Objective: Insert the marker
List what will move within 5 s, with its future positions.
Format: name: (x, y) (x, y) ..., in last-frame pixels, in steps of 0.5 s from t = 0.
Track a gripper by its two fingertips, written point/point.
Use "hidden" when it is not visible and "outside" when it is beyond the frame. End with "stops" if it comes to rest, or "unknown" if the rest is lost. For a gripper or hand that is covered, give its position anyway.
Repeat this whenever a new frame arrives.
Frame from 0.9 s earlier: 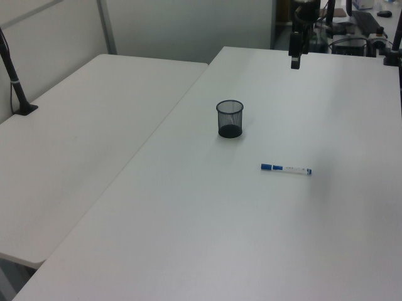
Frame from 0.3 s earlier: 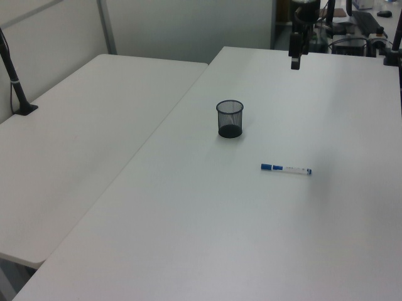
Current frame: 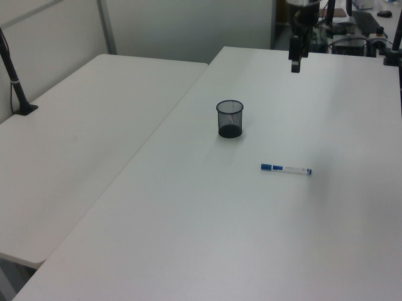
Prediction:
blue and white marker: (286, 169) (286, 169) (286, 169) (286, 169) (286, 169) (278, 159) (256, 123) (235, 92) (223, 82) (227, 114) (228, 115)
gripper: (303, 58)/(295, 72) (293, 97)/(289, 113) (281, 132)/(278, 148) (277, 155)/(274, 166) (275, 166)/(274, 171) (268, 160)/(267, 164) (248, 121)/(246, 124) (229, 82)/(226, 84) (217, 71)/(214, 74) (216, 81)/(212, 84) (220, 77)/(207, 88)

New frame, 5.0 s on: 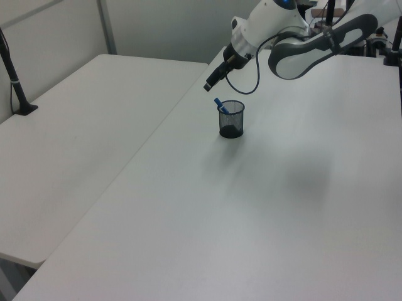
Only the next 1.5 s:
gripper: (220, 77)/(207, 87) (237, 76)/(223, 91) (279, 61)/(270, 76) (298, 51)/(290, 65)

